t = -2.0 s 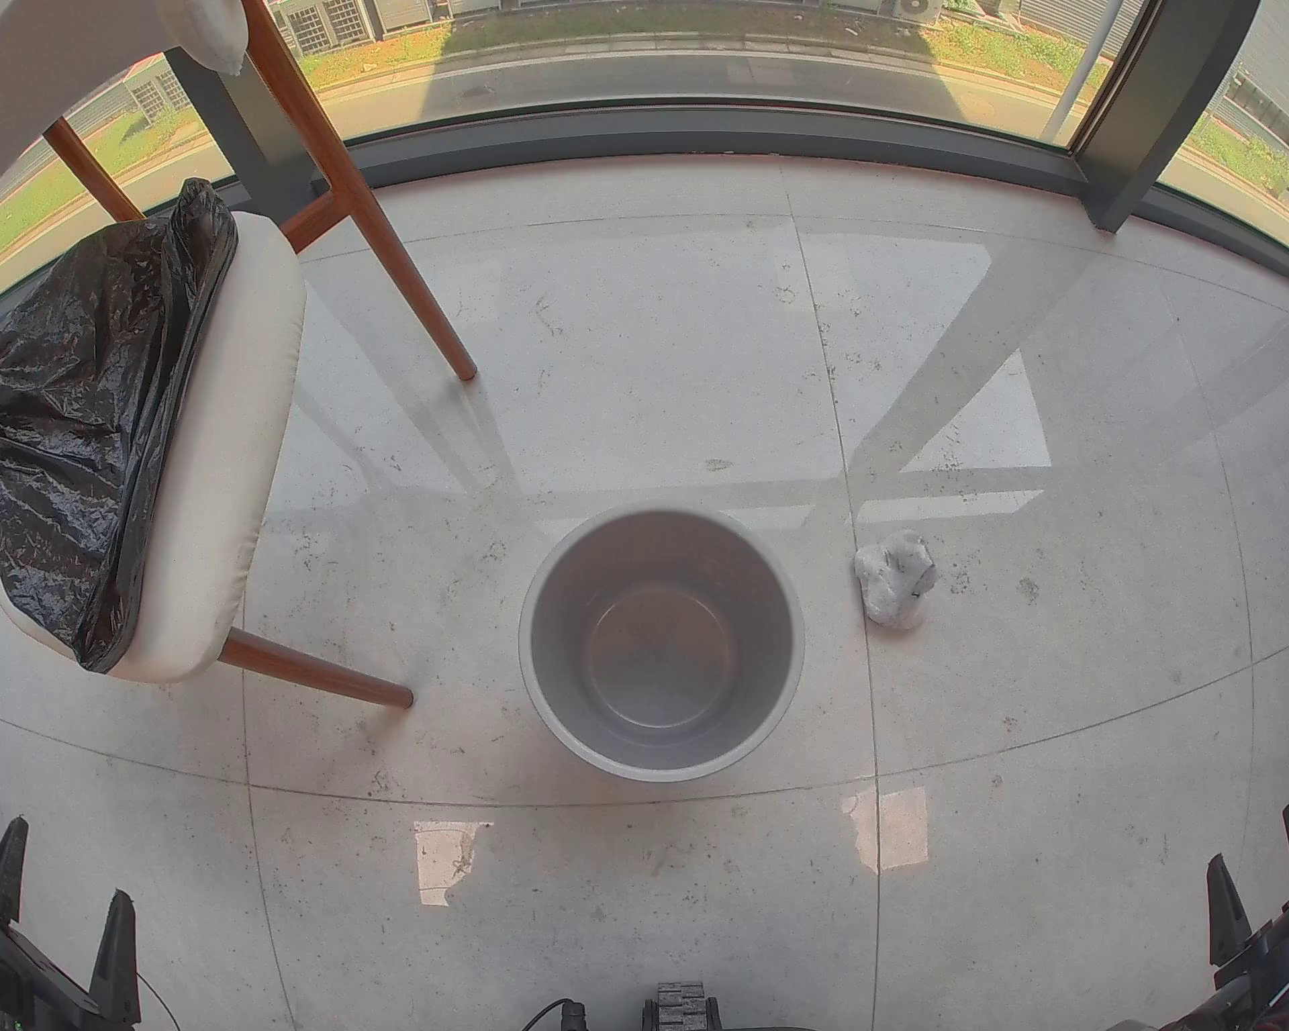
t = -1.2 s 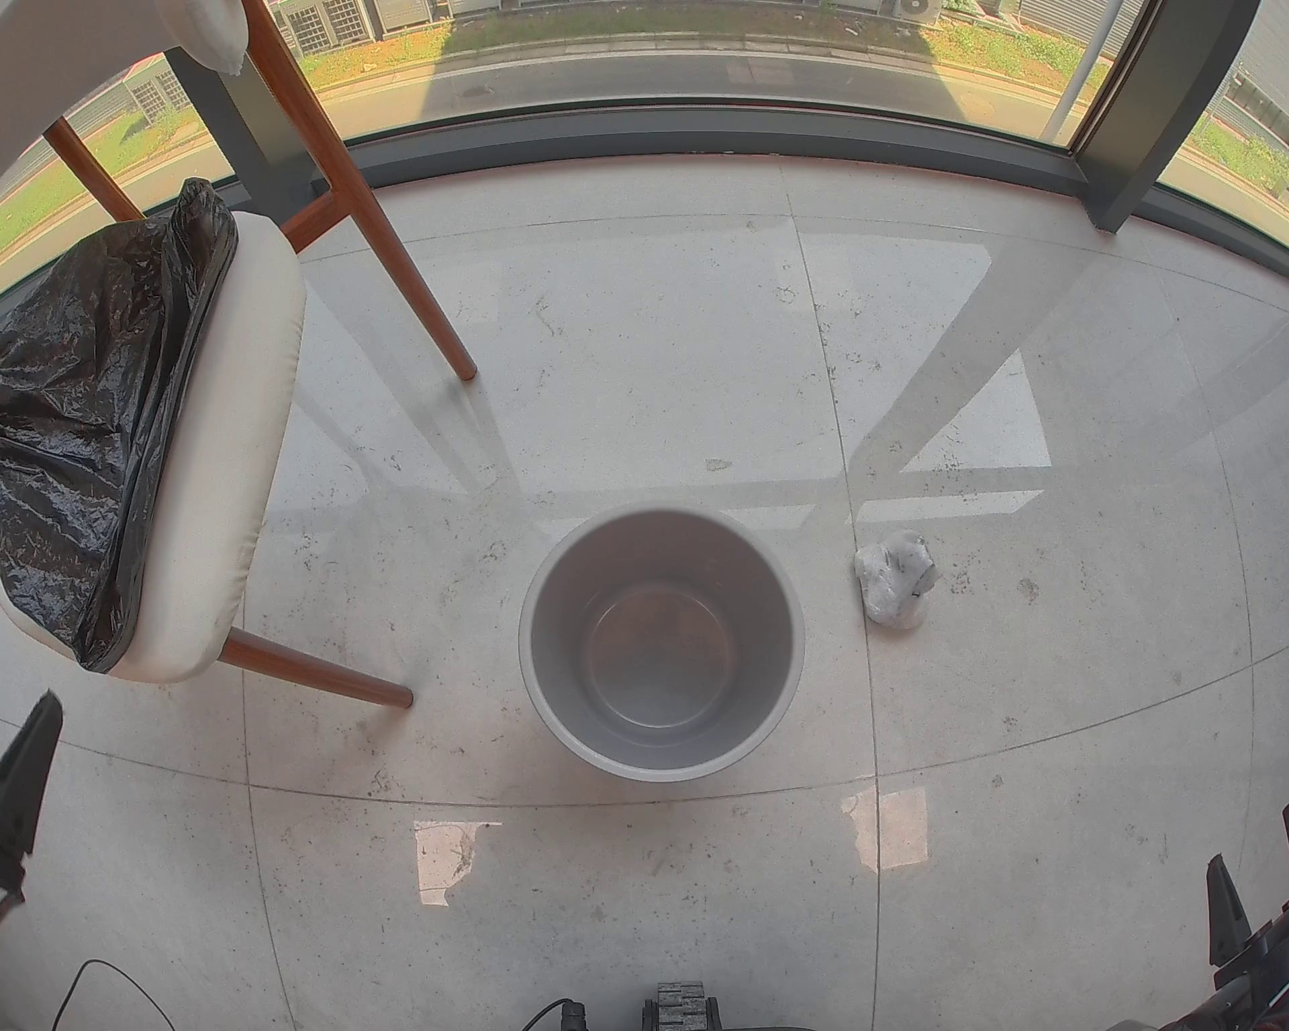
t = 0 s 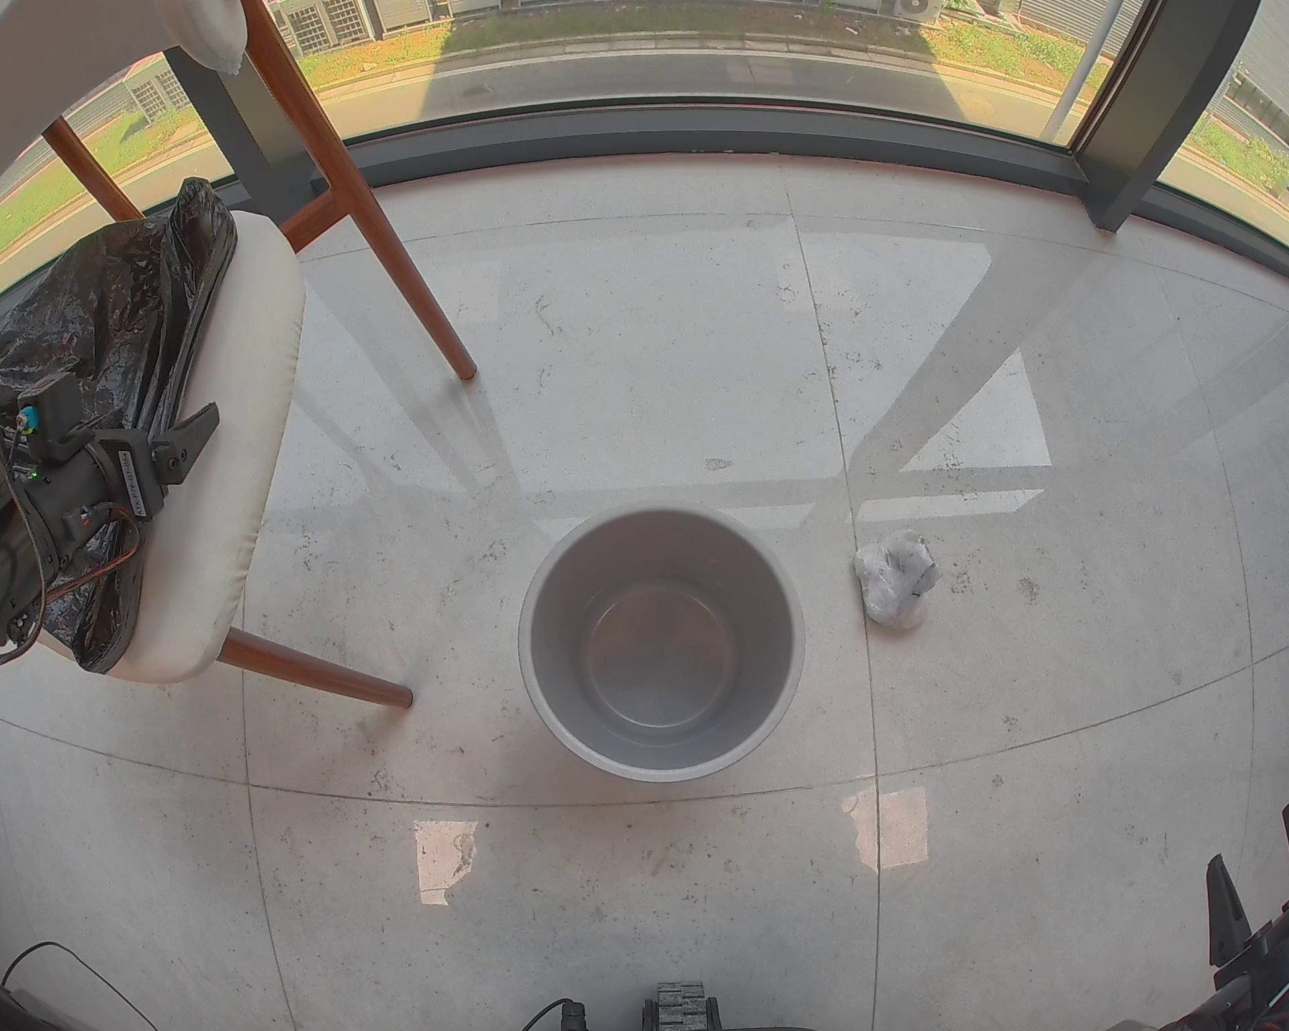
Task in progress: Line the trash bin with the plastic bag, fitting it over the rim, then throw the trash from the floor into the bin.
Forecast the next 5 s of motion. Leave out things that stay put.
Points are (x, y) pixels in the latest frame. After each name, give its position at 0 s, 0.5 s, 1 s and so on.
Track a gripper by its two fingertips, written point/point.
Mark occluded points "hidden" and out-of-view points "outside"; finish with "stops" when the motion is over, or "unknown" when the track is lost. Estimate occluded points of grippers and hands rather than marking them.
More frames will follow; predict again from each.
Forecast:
black plastic bag: (85, 403) (89, 403) (109, 425) (149, 421) (262, 419) (478, 580) (618, 669) (709, 709) (727, 702) (697, 665) (667, 628)
robot's left gripper: (117, 418)/(207, 412) (163, 407)/(168, 407) (176, 431)/(180, 430) (218, 357)/(221, 353) (357, 347)/(359, 344) (567, 591)/(570, 594) (739, 930)/(744, 941) (811, 824)/(818, 836) (807, 711)/(813, 720) (848, 642)/(854, 648) (793, 562)/(798, 565)

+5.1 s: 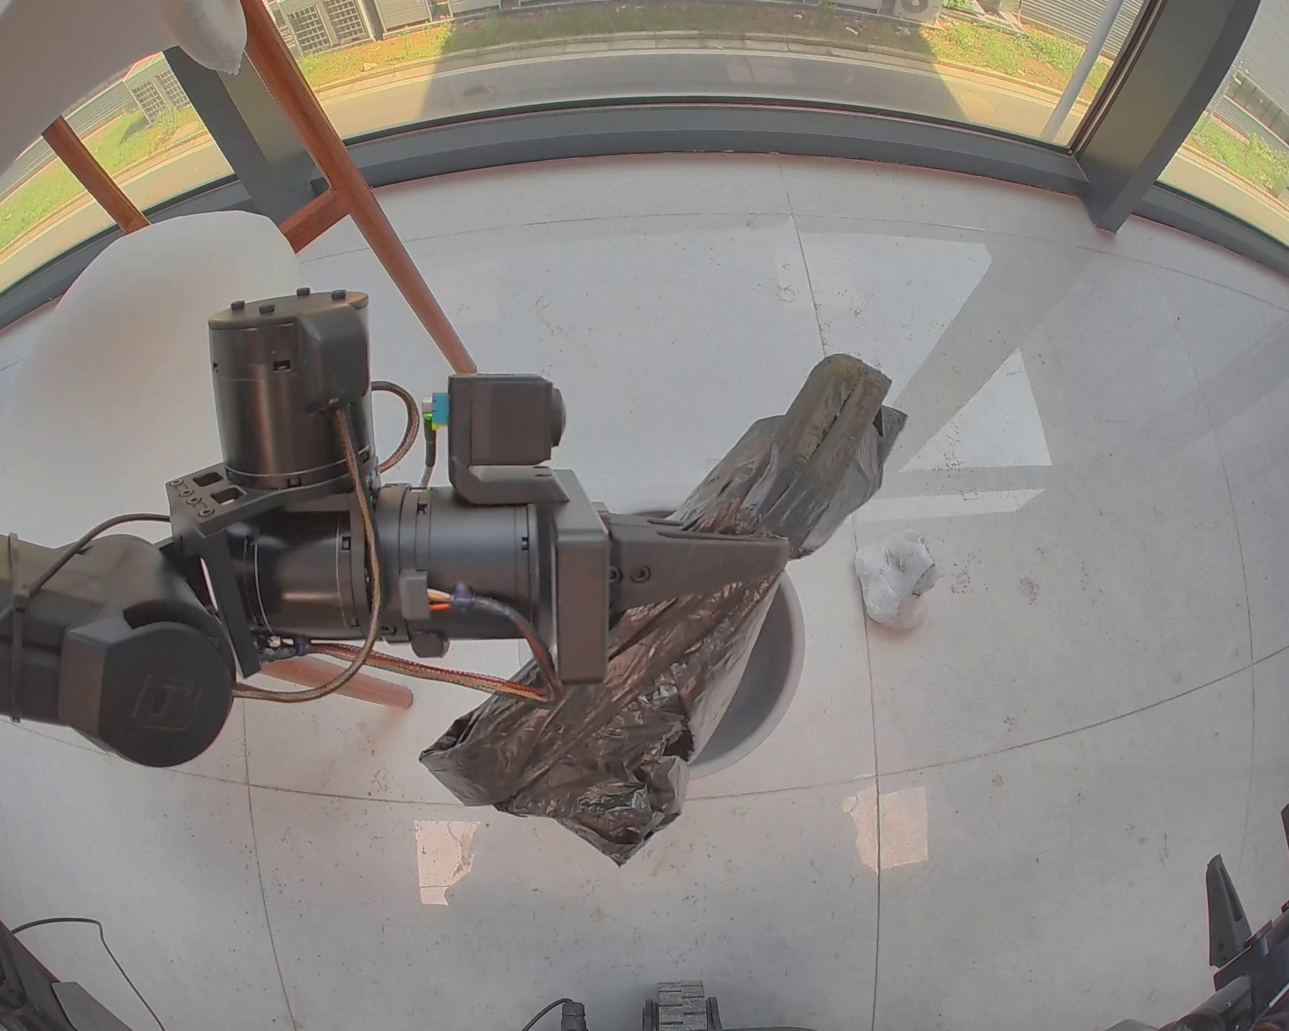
black plastic bag: (661, 620) (644, 621) (636, 632) (630, 632) (622, 622) (636, 631) (637, 631) (640, 633) (644, 636) (661, 640) (695, 656)
robot's left gripper: (775, 543)/(780, 546) (705, 546)/(711, 550) (683, 668)/(687, 675) (644, 684)/(646, 691) (659, 654)/(663, 660) (665, 714)/(667, 721) (665, 685)/(667, 692) (661, 692)/(663, 699) (656, 693)/(659, 700) (671, 675)/(675, 682) (626, 637)/(686, 764)
robot's right gripper: (1215, 862)/(1284, 815) (1215, 863)/(1284, 815) (1214, 863)/(1284, 815) (1282, 783)/outside (1181, 596)/(1189, 637) (977, 592)/(1030, 638) (836, 592)/(918, 635) (764, 553)/(855, 597) (798, 600)/(802, 601) (806, 616)/(811, 617) (816, 611)/(820, 612)

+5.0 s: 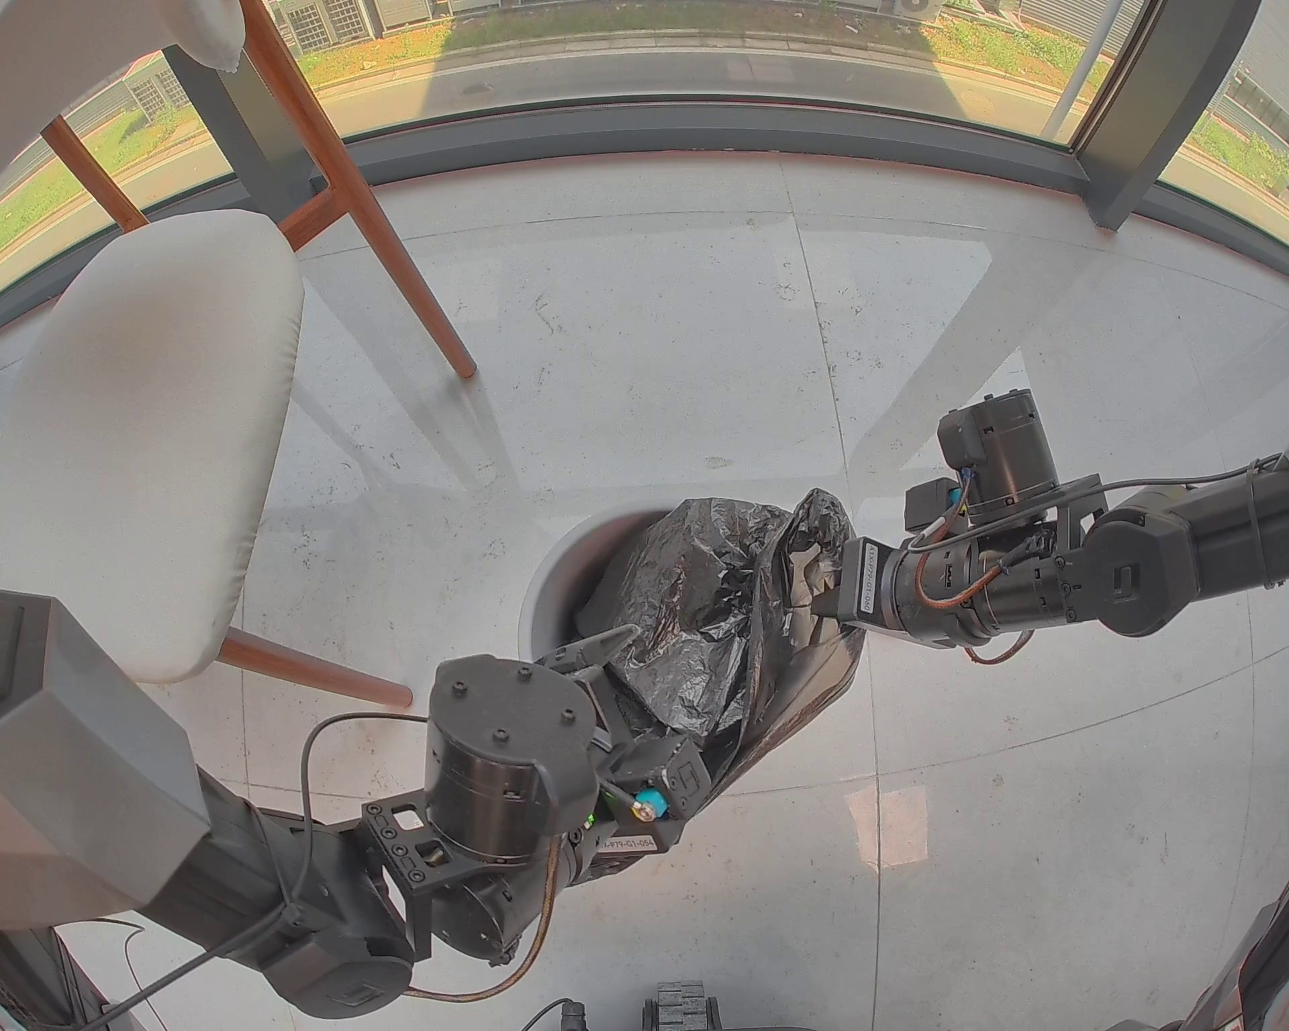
black plastic bag: (695, 656) (695, 655) (695, 653) (697, 650) (697, 651) (698, 651) (701, 640) (695, 618) (684, 599) (676, 602) (670, 612)
robot's left gripper: (626, 637)/(686, 764) (634, 663)/(734, 766) (677, 641)/(782, 721) (642, 581)/(753, 649) (639, 609)/(748, 672) (695, 681)/(700, 684) (669, 564)/(674, 567) (635, 463)/(640, 466) (607, 414)/(612, 417) (567, 430)/(571, 433) (503, 429)/(549, 461)
robot's right gripper: (816, 611)/(820, 612) (820, 614)/(824, 615) (821, 608)/(825, 609) (821, 608)/(826, 609) (824, 609)/(828, 610) (830, 606)/(834, 608) (841, 622)/(845, 622) (832, 606)/(836, 606) (842, 568)/(855, 566) (815, 539)/(898, 531) (841, 513)/(924, 512)

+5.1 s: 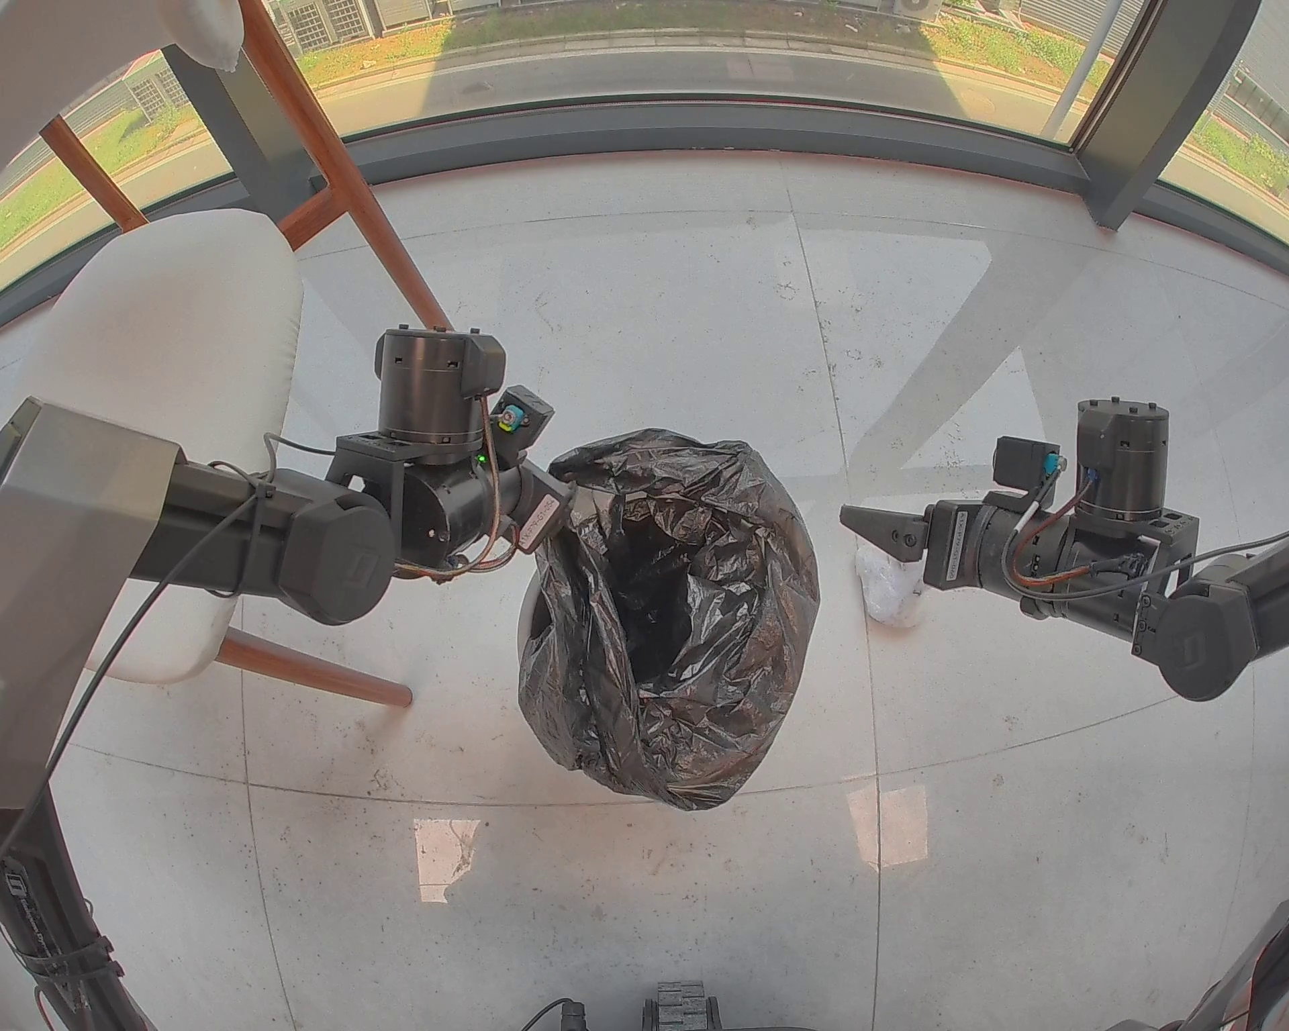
black plastic bag: (669, 614) (657, 606) (659, 612) (659, 612) (659, 612) (658, 612) (656, 611) (653, 610) (648, 615) (642, 624) (637, 631)
robot's left gripper: (483, 429)/(562, 487) (421, 379)/(509, 450) (418, 390)/(512, 456) (470, 502)/(591, 538) (462, 538)/(587, 573) (497, 581)/(615, 622) (550, 625)/(574, 633) (548, 619)/(553, 621) (471, 639)/(476, 641) (408, 651)/(503, 685) (350, 652)/(459, 693)
robot's right gripper: (846, 516)/(929, 515) (861, 539)/(942, 536) (865, 551)/(946, 547) (865, 556)/(947, 552) stops

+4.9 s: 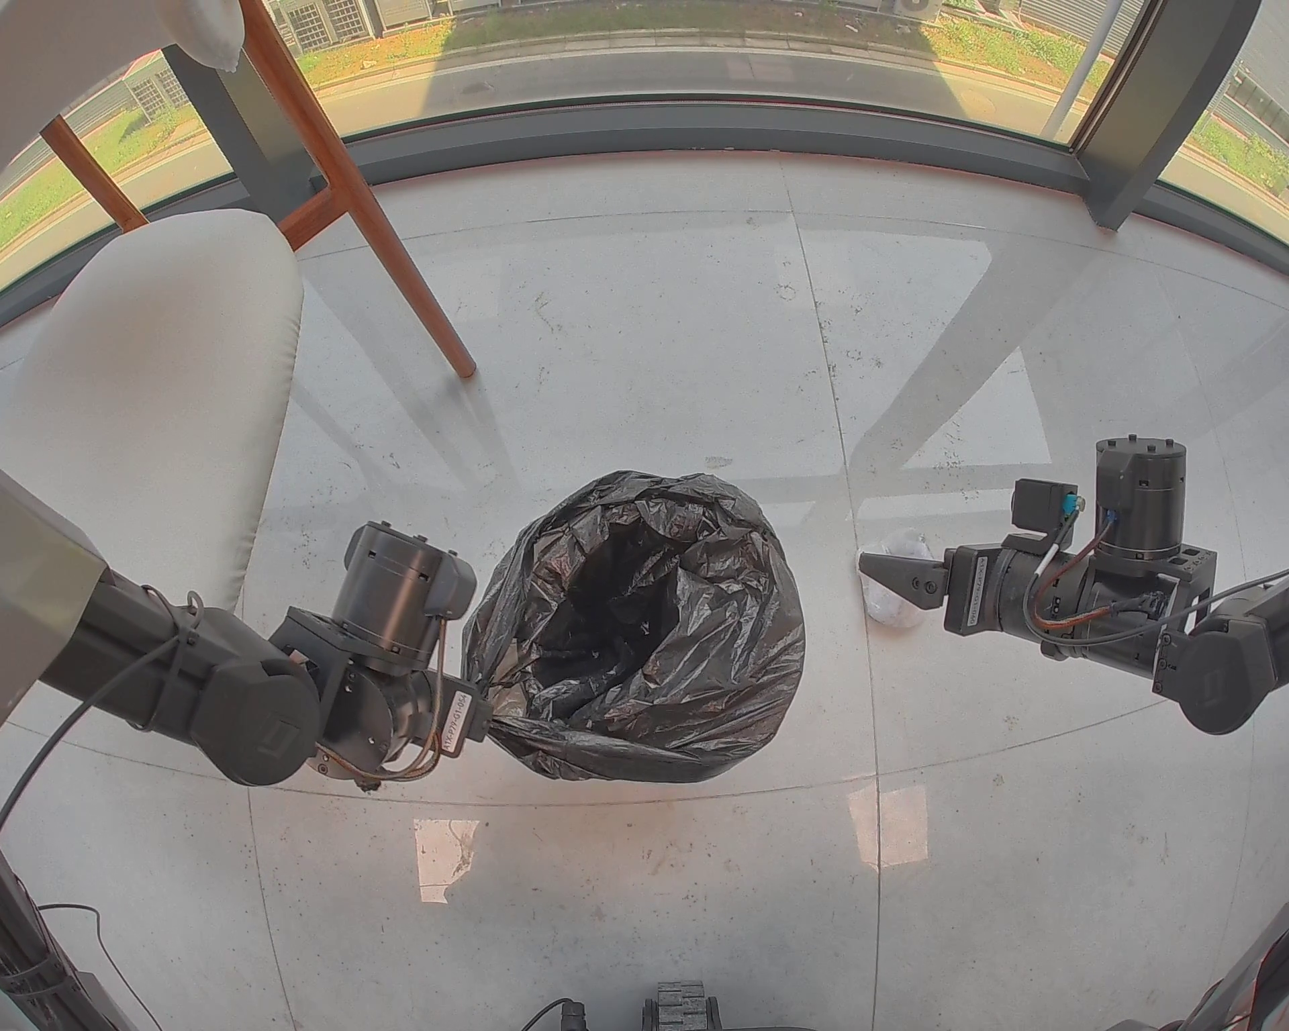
robot's left gripper: (359, 660)/(469, 703) (360, 655)/(469, 695) (419, 652)/(535, 693) (442, 674)/(555, 719) (412, 741)/(515, 799) (415, 640)/(525, 681) (360, 597)/(465, 624) (384, 596)/(493, 626) (373, 571)/(500, 604) (333, 584)/(472, 636) (307, 521)/(448, 563)
robot's right gripper: (865, 564)/(946, 559) (868, 565)/(949, 560) (869, 575)/(950, 569) (869, 575)/(949, 569) (871, 576)/(950, 570) (871, 577)/(951, 572) (870, 578)/(950, 572) (890, 576)/(967, 573) (927, 584)/(1001, 586) (925, 543)/(996, 552) (898, 534)/(965, 543)

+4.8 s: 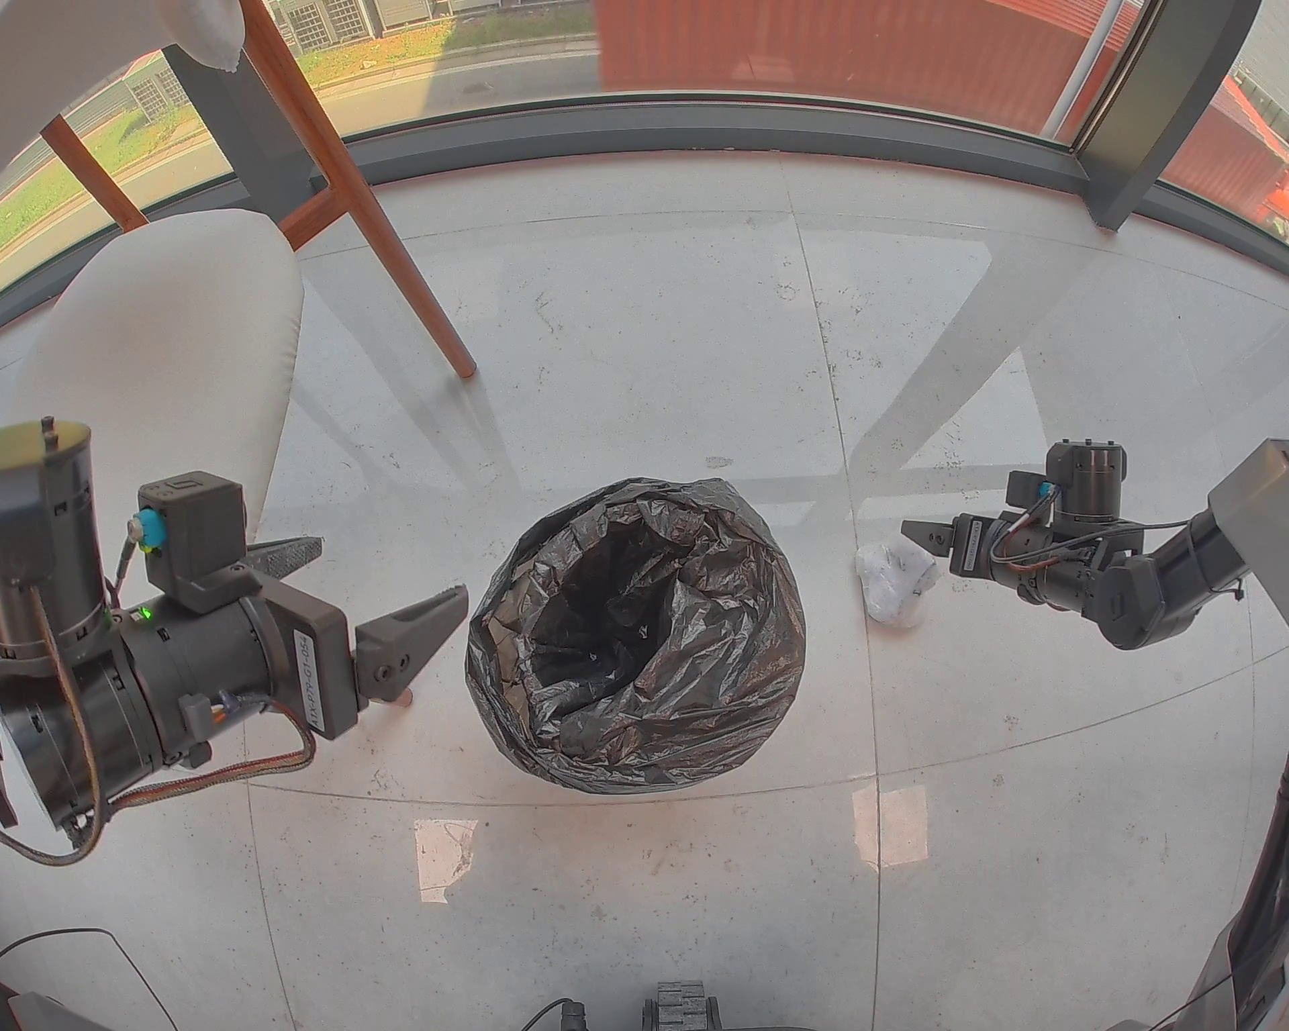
crumpled white plastic trash: (894, 580) (894, 580) (898, 562) (888, 534) (858, 489) (797, 509) (716, 571) (667, 608) stops
robot's left gripper: (314, 550)/(454, 598) (302, 503)/(444, 541) (300, 489)/(443, 523) (297, 465)/(441, 494) (294, 445)/(438, 468) (297, 425)/(442, 443) (293, 421)/(438, 437) (281, 415)/(423, 426) (94, 395)/(201, 368) outside/(38, 510) outside/(28, 719)
robot's right gripper: (907, 529)/(976, 539) (892, 546)/(957, 551) (913, 563)/(918, 563) (939, 479)/(944, 480) (923, 412)/(928, 412) (792, 492)/(798, 490) (705, 527)/(721, 520) (726, 484)/(806, 457) (954, 433)/(1019, 427) (1147, 527)/(1191, 513) (1277, 669)/outside

